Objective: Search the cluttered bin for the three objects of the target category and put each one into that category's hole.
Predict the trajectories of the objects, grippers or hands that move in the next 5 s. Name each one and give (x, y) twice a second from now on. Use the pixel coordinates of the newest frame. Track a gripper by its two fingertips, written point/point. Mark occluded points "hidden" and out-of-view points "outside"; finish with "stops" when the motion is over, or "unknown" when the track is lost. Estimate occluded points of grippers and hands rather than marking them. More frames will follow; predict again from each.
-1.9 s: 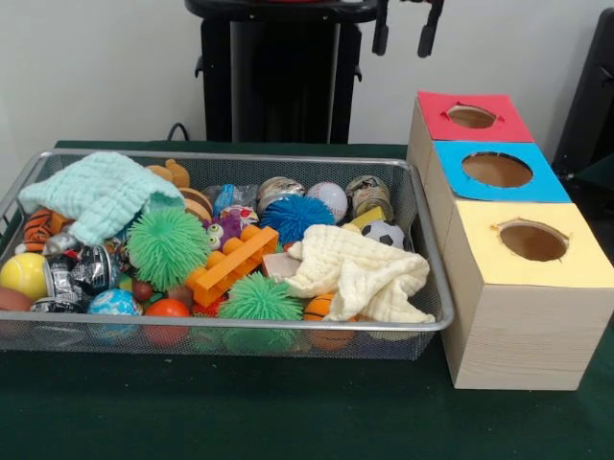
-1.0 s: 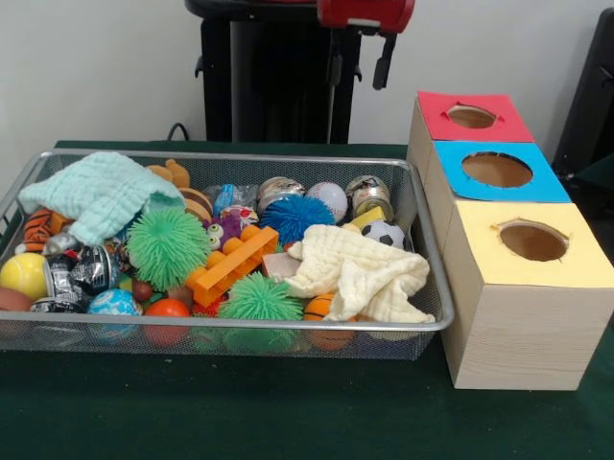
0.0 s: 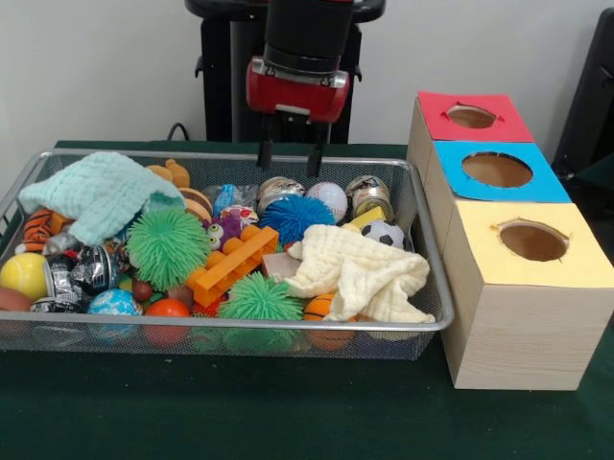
gripper: (301, 174)/(265, 168) (256, 176)/(220, 168) (204, 180)/(170, 170) (162, 201)/(131, 190) (192, 190)/(161, 181) (234, 177)/(202, 169) (242, 180)/(212, 173) (248, 186)/(219, 179) (243, 199)/(214, 191) stops

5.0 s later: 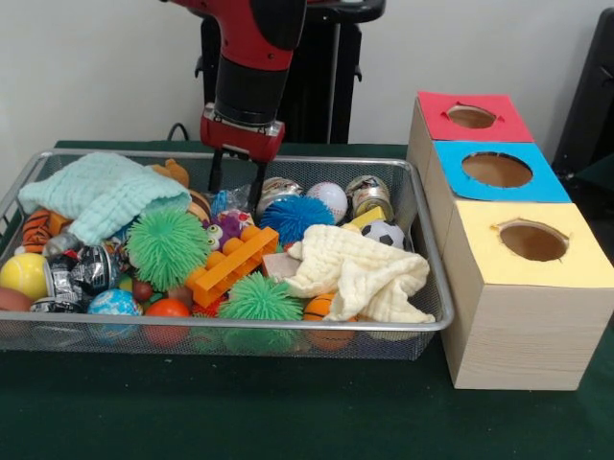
clear plastic bottle with blue label: (230, 203) (224, 204) (219, 204) (217, 202) (220, 201) (227, 199) (240, 179) (243, 151) (247, 140) (295, 120) (358, 105)
crushed silver can: (280, 195) (278, 196) (277, 196) (277, 196) (278, 196) (285, 188) (302, 171) (284, 181) (273, 188) stops
gripper: (242, 199)/(213, 192) (235, 203)/(206, 195) (231, 209)/(204, 200) (235, 212)/(211, 201) (236, 212)/(214, 201) (246, 207)/(228, 200) (261, 181)/(249, 176) (271, 150)/(257, 146) (272, 139)/(257, 135) (323, 120)/(306, 117) (388, 99)/(369, 99)

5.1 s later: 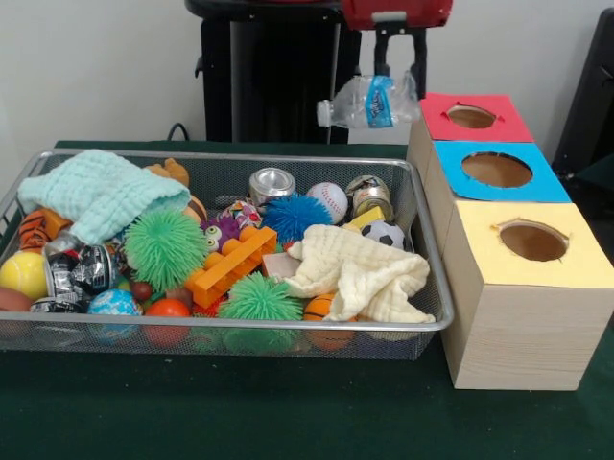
clear plastic bottle with blue label: (370, 103) (440, 113) (502, 124) (532, 127) (543, 130) (545, 131) (552, 130) (562, 133) (566, 136) (565, 139) (552, 143)
gripper: (400, 99)/(381, 99) (475, 105)/(456, 106) (545, 116)/(526, 118) (569, 118)/(551, 120) (566, 118)/(549, 120) (567, 118)/(550, 121) (574, 116)/(557, 119) (584, 118)/(566, 123) (589, 121)/(571, 126) (590, 124)/(571, 129) (577, 128)/(558, 132)

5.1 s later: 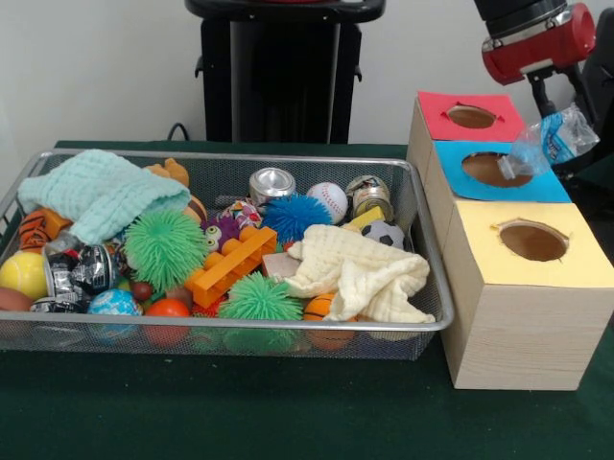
clear plastic bottle with blue label: (550, 144) (542, 152) (550, 180) stops
gripper: (575, 128)/(556, 133) (564, 130)/(545, 135) (574, 127)/(538, 136) (580, 120)/(545, 128) (578, 106)/(542, 115) (589, 89)/(550, 99) (603, 96)/(603, 96) outside outside (595, 169)/(595, 169) (587, 192)/(587, 192)

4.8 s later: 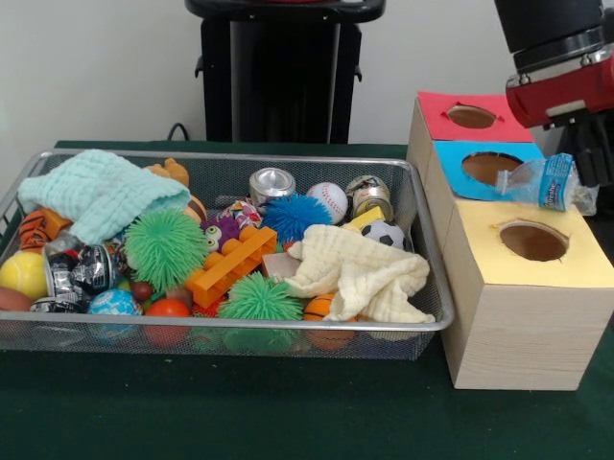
clear plastic bottle with blue label: (550, 183) (547, 181) (549, 178) (549, 177) (550, 177) (550, 176) (548, 171) (530, 162) (508, 162) hidden hidden
gripper: (591, 183)/(591, 183) (581, 203)/(581, 203) (575, 214)/(575, 214) (574, 213)/(574, 213) (575, 209)/(575, 209) (565, 207)/(565, 207) (563, 206)/(563, 206) (548, 194)/(548, 194) (543, 185)/(543, 185) (526, 180)/(526, 180) (515, 160)/(515, 160)

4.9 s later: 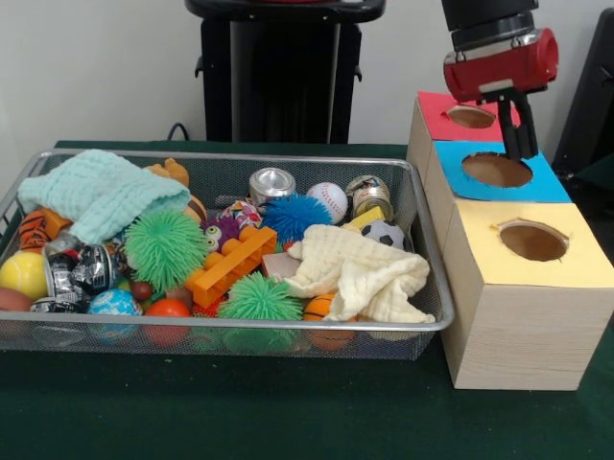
light blue cloth: (102, 192) (102, 192) (102, 192) (102, 192) (102, 192) (102, 192) (102, 192) (108, 190) (114, 186) (119, 186) (144, 183)
gripper: (514, 157)/(514, 157) (509, 120)/(475, 122) (432, 108)/(391, 109) (314, 117)/(278, 115) (200, 129)/(170, 124) (122, 132)/(96, 125) (93, 157)/(73, 149) (121, 183)/(102, 174) (144, 206)/(137, 204) (142, 207)/(142, 207) (158, 160)/(158, 160)

